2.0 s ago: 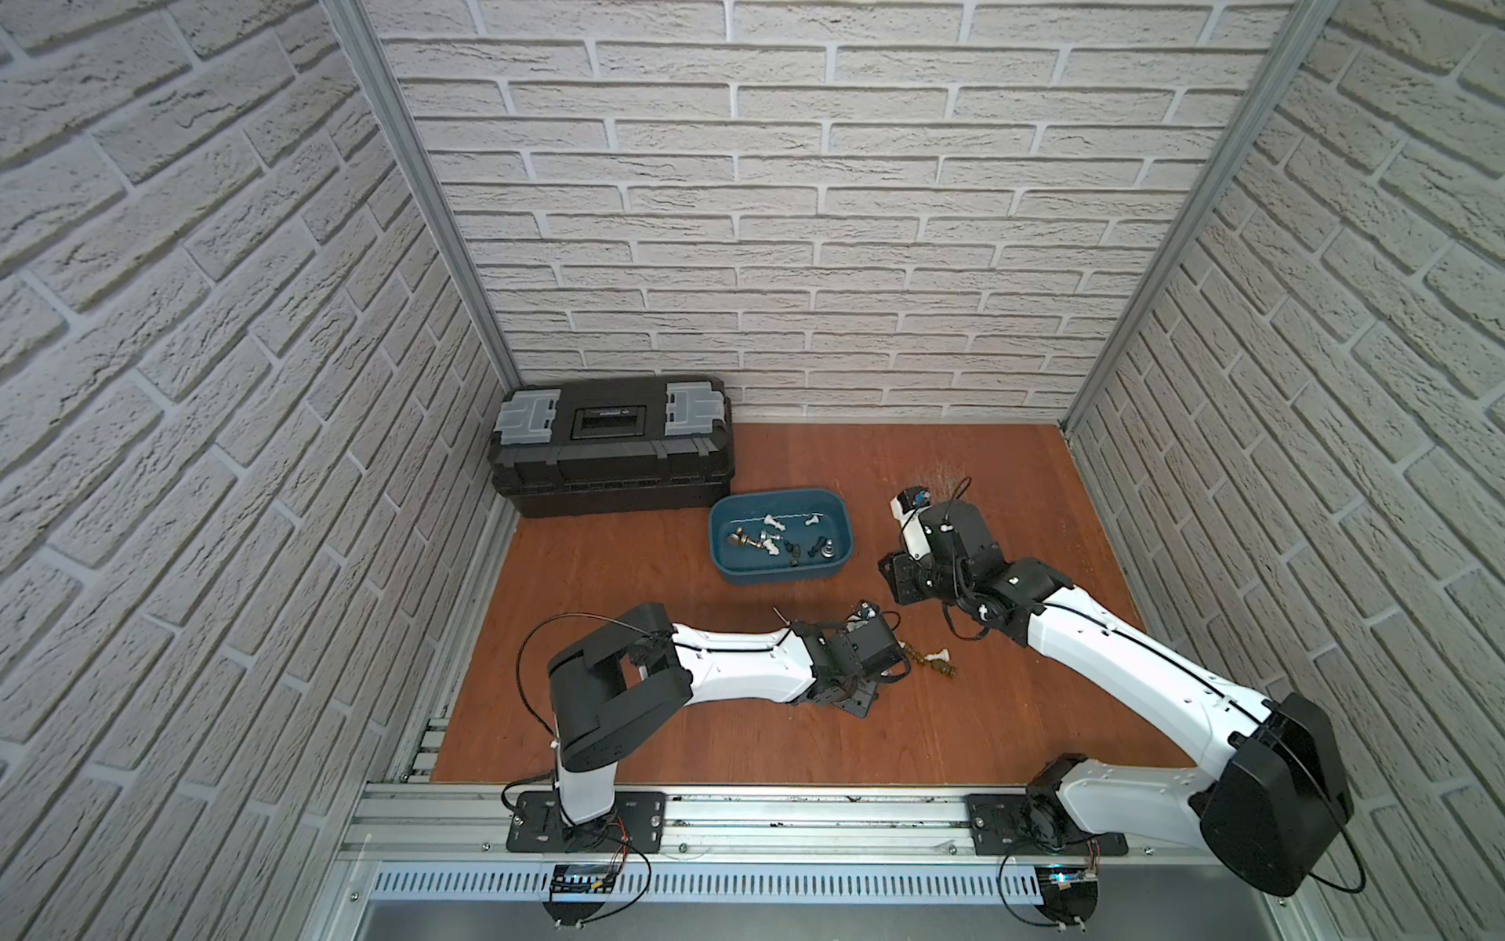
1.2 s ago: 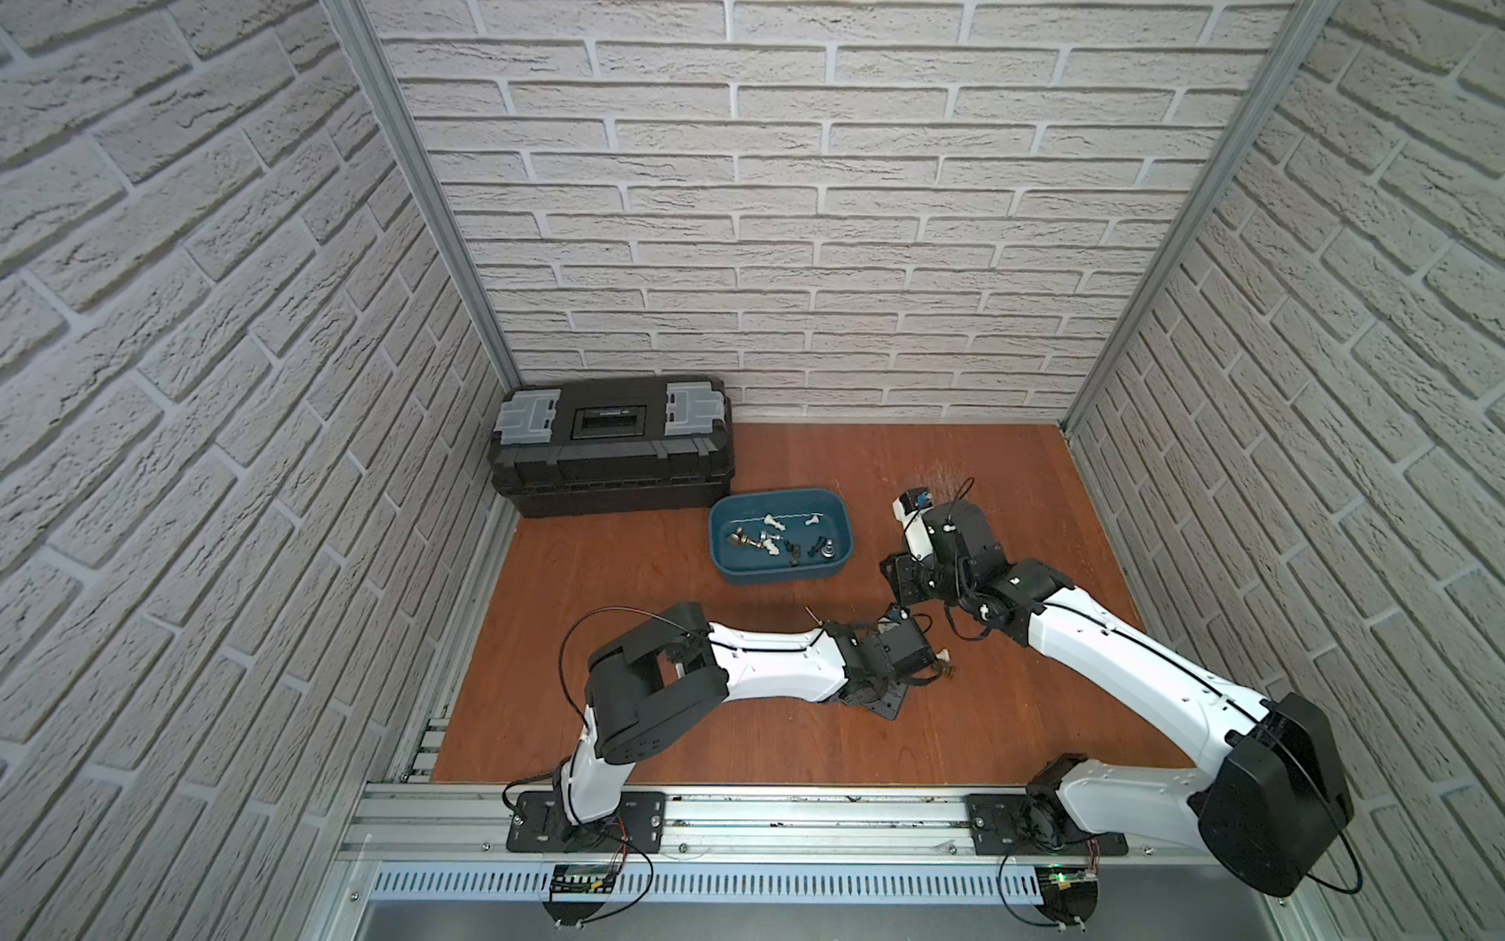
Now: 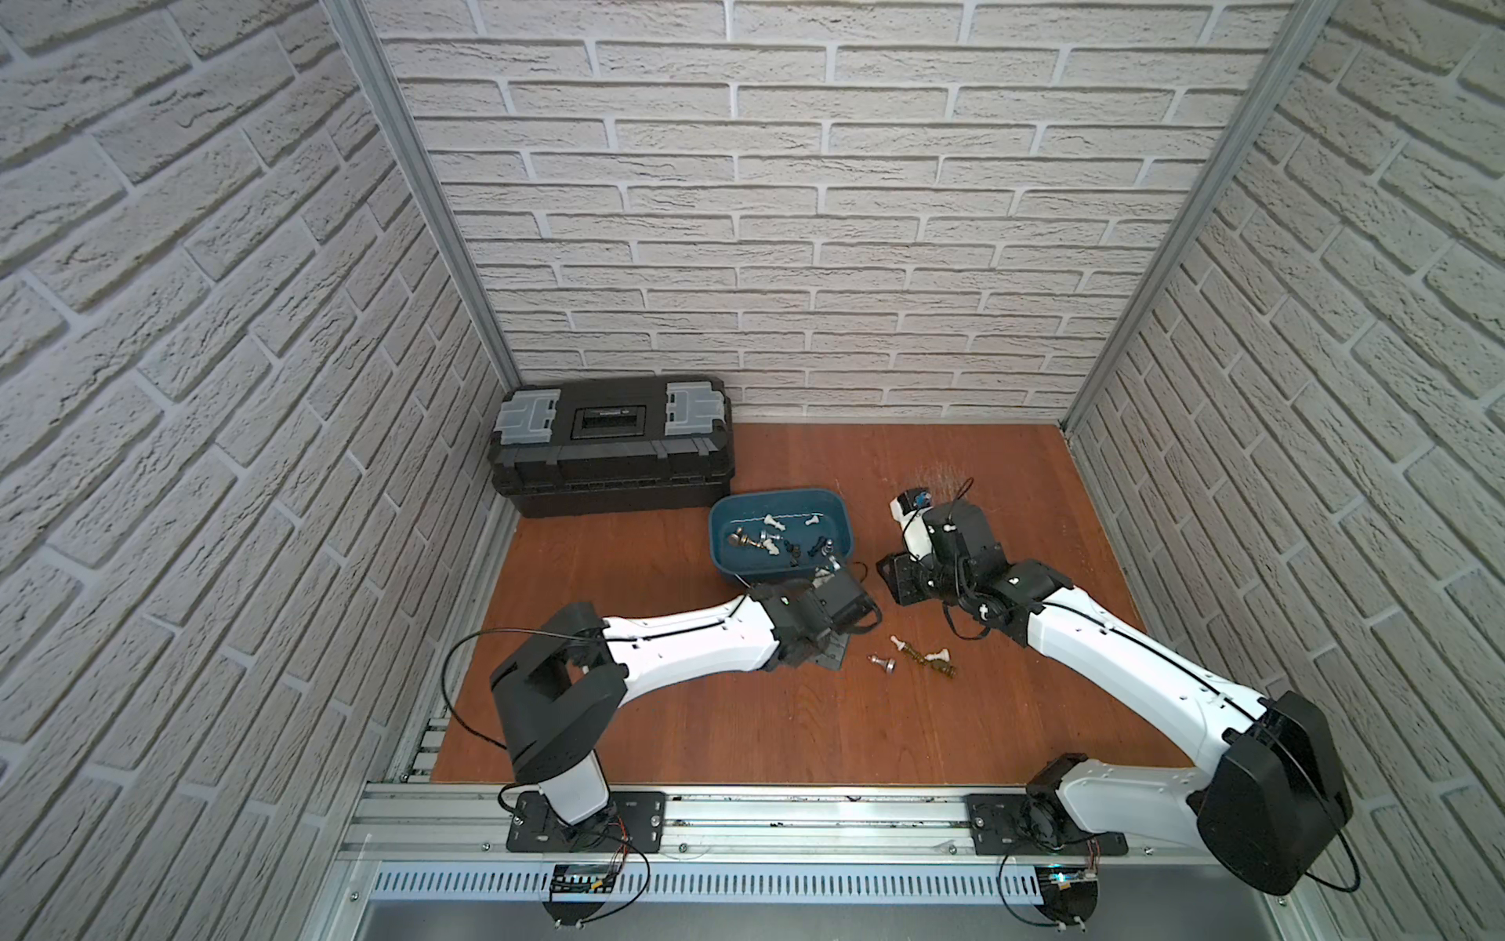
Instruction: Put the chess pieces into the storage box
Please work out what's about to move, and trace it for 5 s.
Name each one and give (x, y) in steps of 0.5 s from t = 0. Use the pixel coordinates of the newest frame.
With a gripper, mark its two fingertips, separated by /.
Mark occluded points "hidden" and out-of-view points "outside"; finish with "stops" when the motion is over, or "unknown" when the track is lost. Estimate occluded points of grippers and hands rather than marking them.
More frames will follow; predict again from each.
white chess pawn: (882, 663) (882, 656) (883, 661) (882, 660) hidden hidden hidden hidden hidden (774, 546) (774, 546)
robot's left gripper: (816, 633)/(823, 636) (744, 526)/(751, 527) (738, 530)/(758, 533) (738, 545)/(762, 549) (737, 580)/(762, 584) (736, 581)/(761, 585) (736, 581)/(761, 585) (716, 570)/(742, 572) (699, 590)/(725, 591) (706, 594)/(732, 595) (777, 591)/(801, 598)
robot's right gripper: (879, 567)/(898, 562) (868, 586)/(886, 582) (884, 621)/(905, 617) (884, 670)/(906, 664) (881, 665)/(904, 655) (873, 668)/(895, 658) (874, 671)/(887, 665) (826, 599)/(838, 593) (778, 533)/(789, 530) (794, 526)/(812, 520) (855, 542)/(878, 536)

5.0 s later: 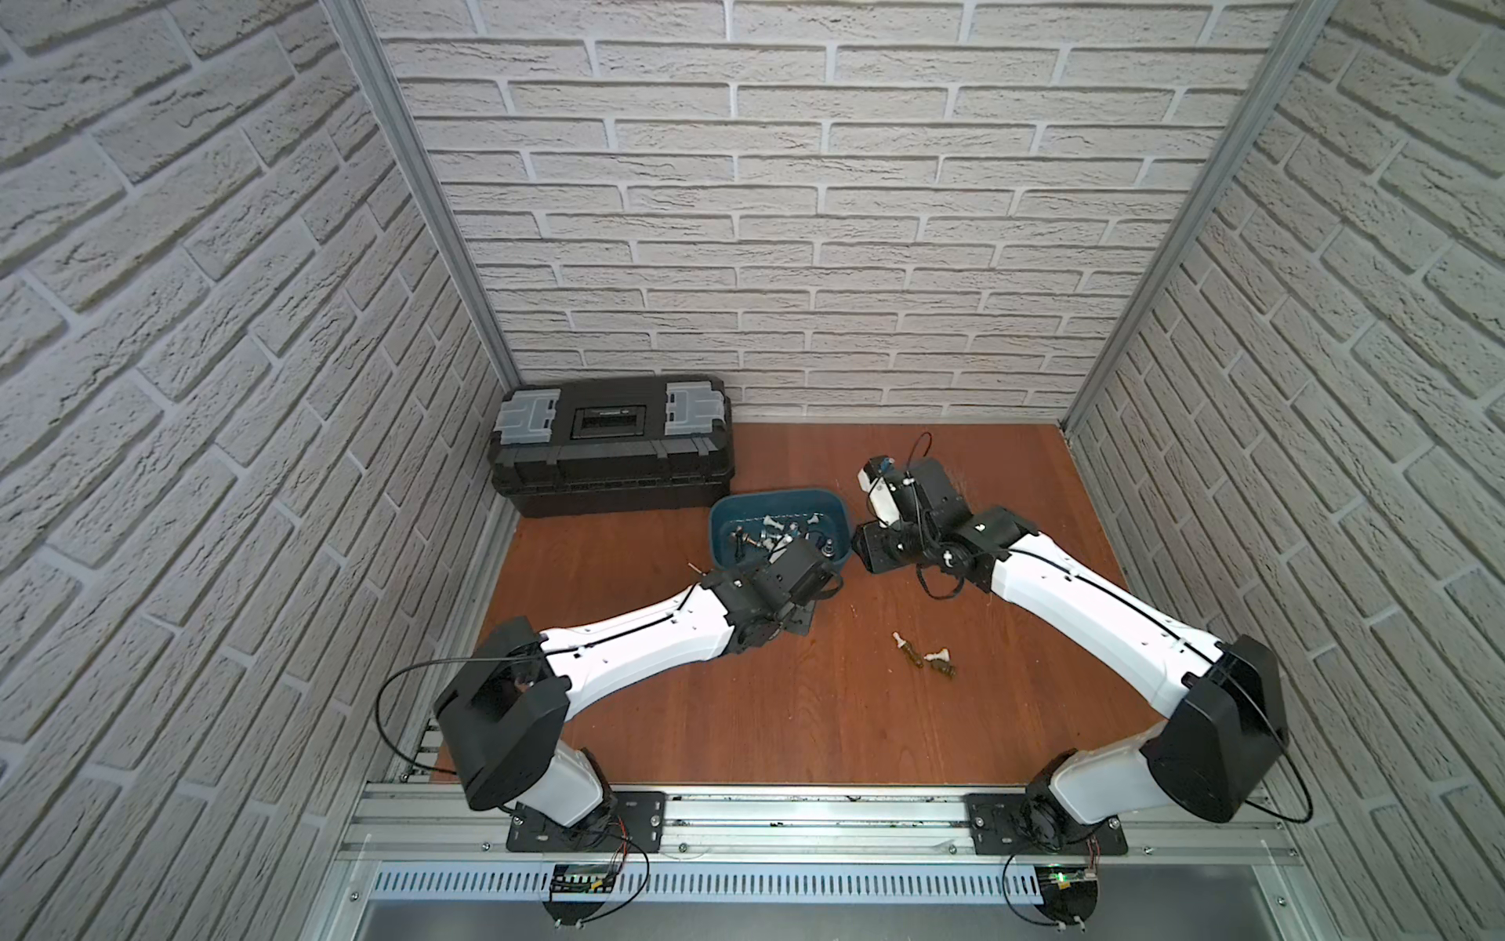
robot's left gripper: (777, 591)/(801, 598) (841, 596)/(864, 606) (891, 613)/(914, 625) (879, 629)/(900, 640) (856, 617)/(878, 627) (854, 617)/(876, 627) (854, 618)/(876, 627) (854, 617)/(876, 627) (853, 616)/(875, 626) (823, 605)/(845, 613) (736, 586)/(759, 587)
robot's right gripper: (855, 542)/(878, 536) (946, 577)/(973, 576) (951, 577)/(977, 577) (955, 641)/(975, 643) (935, 662)/(959, 666) (933, 667)/(958, 670) (935, 672)/(954, 675) (935, 672)/(952, 675) (933, 676)/(942, 677) (912, 644)/(921, 645) (811, 541)/(820, 541)

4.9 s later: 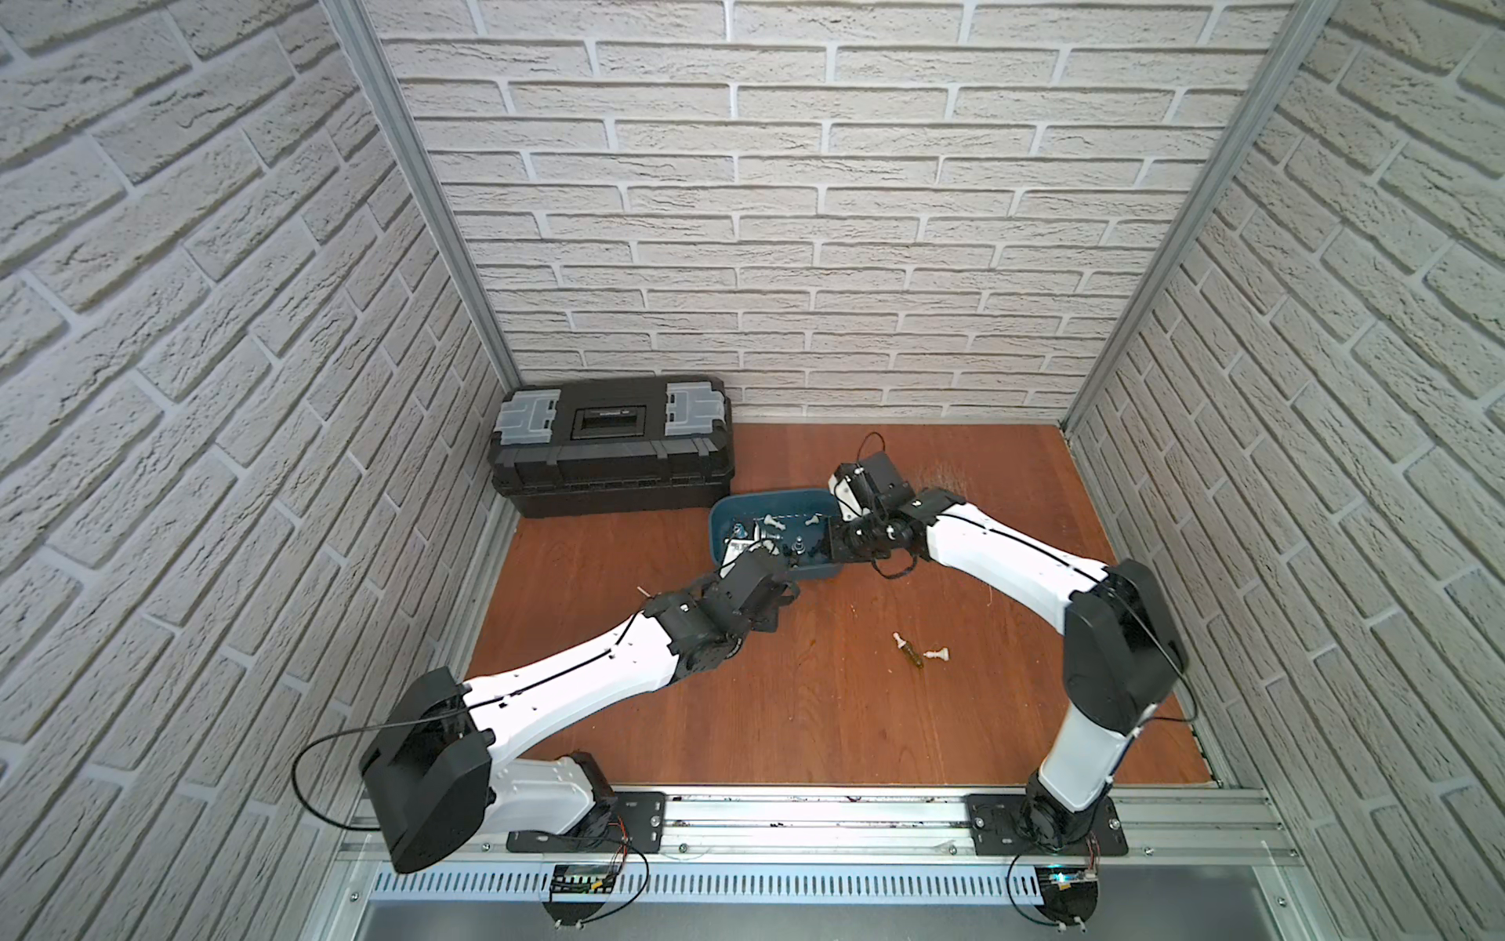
white chess pawn: (901, 642) (901, 642) (901, 642) (901, 642) (901, 642) (901, 642) hidden (868, 638) (863, 635) hidden hidden
robot's left gripper: (743, 585)/(767, 586) (713, 600)/(736, 599) (735, 604)/(758, 604) (813, 596)/(836, 602) (830, 602)/(853, 608) (823, 603)/(846, 609) (826, 602)/(850, 608) (837, 601)/(862, 603) (851, 610)/(874, 608) (850, 621)/(867, 619) (858, 619)/(863, 618)
robot's right gripper: (822, 548)/(830, 548) (779, 536)/(794, 533) (810, 520)/(828, 517) (897, 562)/(918, 560) (926, 644)/(943, 643) (910, 656)/(925, 655) (905, 652)/(912, 652) (874, 654)/(880, 654) (863, 649)/(869, 649) stops

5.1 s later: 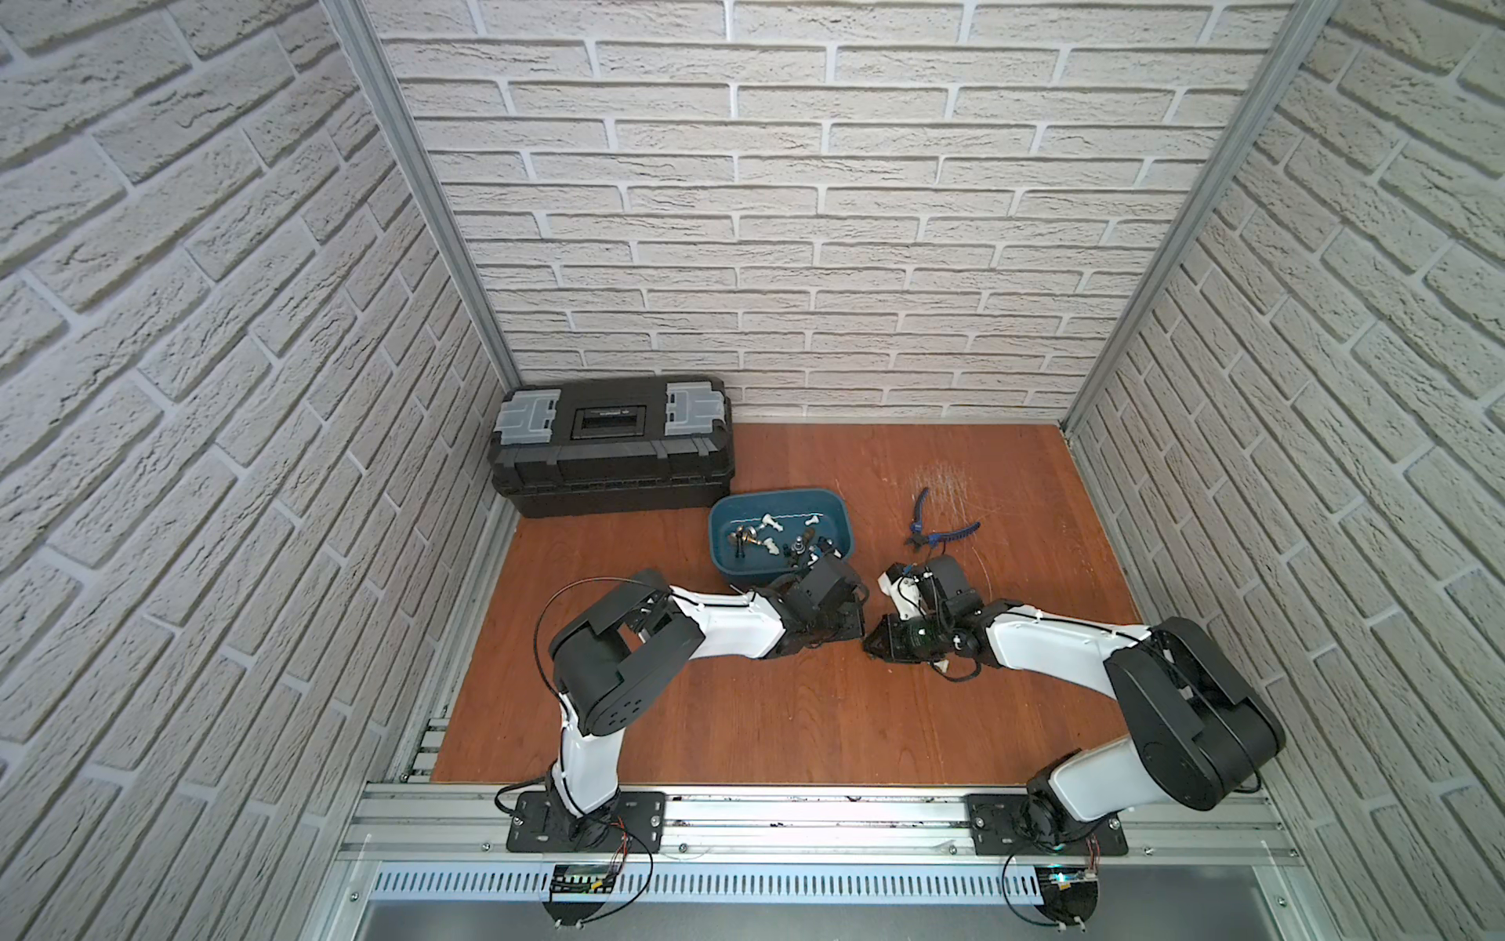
brown chess piece: hidden hidden hidden (861, 647) hidden hidden hidden hidden (752, 536) stops
robot's left gripper: (854, 618)/(858, 617) (807, 553)/(812, 552) (765, 532)/(774, 530) (754, 532)/(775, 529) (712, 563)/(736, 560) (666, 578)/(692, 573) (652, 590)/(678, 583) (651, 598)/(677, 591) (720, 575)/(747, 575) (801, 571)/(825, 577) (798, 583)/(822, 589)
robot's right gripper: (864, 648)/(870, 649) (867, 647)/(873, 648) (866, 645)/(880, 646) (866, 646)/(882, 644) (858, 657)/(873, 650) (861, 644)/(868, 641) (786, 540)/(792, 537) (782, 525)/(796, 520) (859, 566)/(876, 561) (926, 630)/(949, 627) (932, 660)/(963, 659)

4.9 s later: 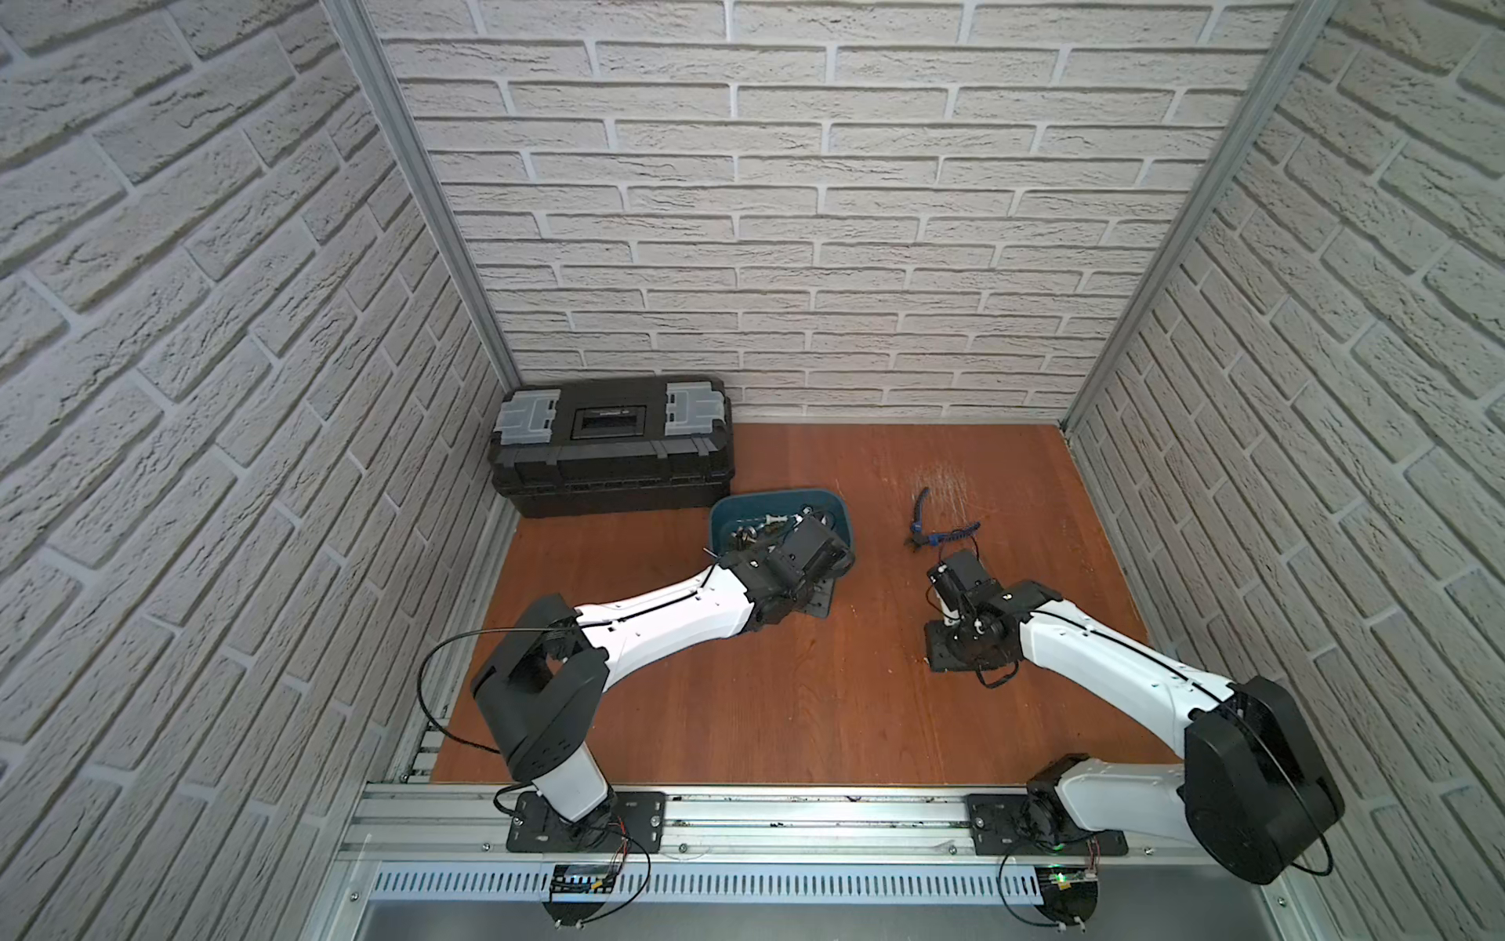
cream chess piece: hidden hidden hidden (938, 675) (934, 675) hidden (793, 527) stops
robot's left gripper: (799, 580)/(824, 585) (799, 583)/(823, 588) (799, 583)/(823, 588) (797, 587)/(821, 592) (789, 593)/(813, 597) (730, 579)/(755, 578) (686, 593)/(712, 590) (618, 589)/(650, 579) (564, 576)/(595, 565) (575, 563)/(606, 557) (588, 554)/(621, 553)
robot's right gripper: (930, 656)/(961, 655) (923, 661)/(951, 660) (922, 669)/(945, 669) (931, 670)/(941, 670) (926, 666)/(932, 666) (824, 514)/(829, 514) (786, 512)/(803, 511) (906, 525)/(929, 525) (965, 540)/(990, 541) (960, 563)/(984, 560) (957, 542)/(1013, 542)

